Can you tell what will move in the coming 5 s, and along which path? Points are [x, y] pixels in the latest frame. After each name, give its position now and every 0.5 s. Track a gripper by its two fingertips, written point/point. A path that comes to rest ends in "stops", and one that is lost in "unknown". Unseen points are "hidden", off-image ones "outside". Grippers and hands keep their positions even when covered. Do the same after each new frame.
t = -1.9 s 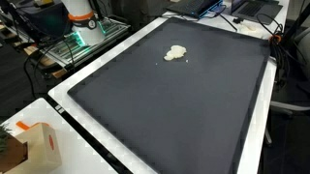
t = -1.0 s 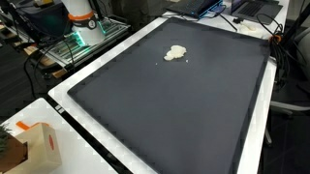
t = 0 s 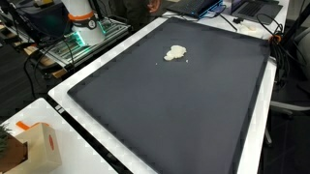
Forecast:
gripper: outside outside outside outside outside outside [189, 11]/[190, 10] [190, 22]/[190, 21] [190, 31]/[191, 30] [189, 37]/[189, 36] [187, 38]/[187, 38]

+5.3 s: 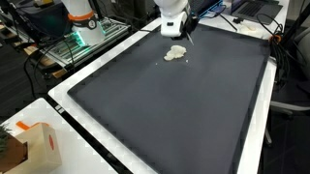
white dough scraper with markers: [189, 37] [188, 33] [185, 22] [182, 11] hidden hidden hidden [163, 7] [161, 15] [159, 24] [160, 29]
gripper: [187, 39]/[188, 38] [188, 35]/[188, 34] [186, 24]/[187, 24] [181, 12]/[182, 12] [170, 4]/[171, 4] outside outside [161, 10]/[161, 10] [158, 23]/[158, 23] [155, 27]/[156, 28] [156, 32]/[156, 32]

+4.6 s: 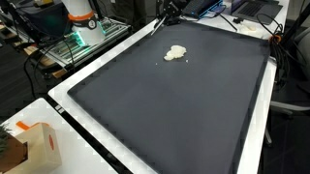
white dough scraper with markers: [158, 26] [161, 30] [165, 32] [167, 34] [168, 34] [171, 33] [174, 29] [176, 24] [174, 20] [173, 18] [173, 16]
gripper: [155, 28]/[155, 29] [157, 33]/[157, 33] [161, 35]/[162, 36] [164, 38]/[165, 39] [167, 39]/[167, 39] [170, 38]/[170, 39] [175, 36]/[175, 36] [177, 31]/[177, 31] [175, 27]/[176, 27] [175, 25]/[175, 25] [174, 24]/[175, 23]

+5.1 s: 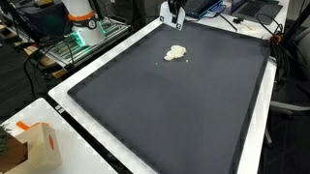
white dough scraper with markers: [172, 15] [173, 18] [175, 32] [175, 42] [175, 46] [174, 49] [175, 51] [174, 52] [174, 52] [173, 52] [171, 51]
gripper: [174, 23]/[175, 23] [176, 25]/[176, 25] [178, 39]/[178, 39] [178, 48]/[179, 48] [178, 51]/[178, 51] [177, 54]/[177, 54] [178, 57]/[178, 57] [177, 58]/[178, 57] [177, 58]/[177, 57] [175, 57]/[176, 57] [173, 57]/[173, 56]

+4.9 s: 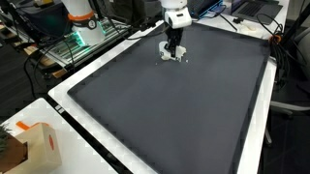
white dough scraper with markers: [171, 51] [168, 50] [165, 50] [162, 48] [160, 47] [162, 48] [166, 50] [171, 51] [175, 52] stops
gripper: [173, 57]/[174, 57] [171, 56]/[171, 56] [168, 55]/[168, 55] [165, 54]/[165, 53] [163, 54]/[163, 53] [165, 54]/[165, 54] [170, 56]/[170, 55] [174, 57]/[174, 57] [178, 58]/[178, 58] stops

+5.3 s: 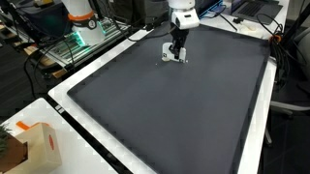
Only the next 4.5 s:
white dough scraper with markers: [174, 53] [169, 54] [164, 55] [166, 41] [167, 28] [170, 20] [173, 12] [169, 18] [165, 25] [161, 32]
small piece of white dough: [166, 59] [162, 60] [157, 62] stops
gripper: [177, 59]/[177, 59] [173, 60]/[173, 60] [167, 61]/[167, 61] [165, 53]/[165, 53] [169, 35]/[170, 35] [176, 22]/[176, 21] [176, 18]/[176, 18] [169, 23]/[169, 23] [162, 32]/[163, 32] [158, 38]/[158, 38]

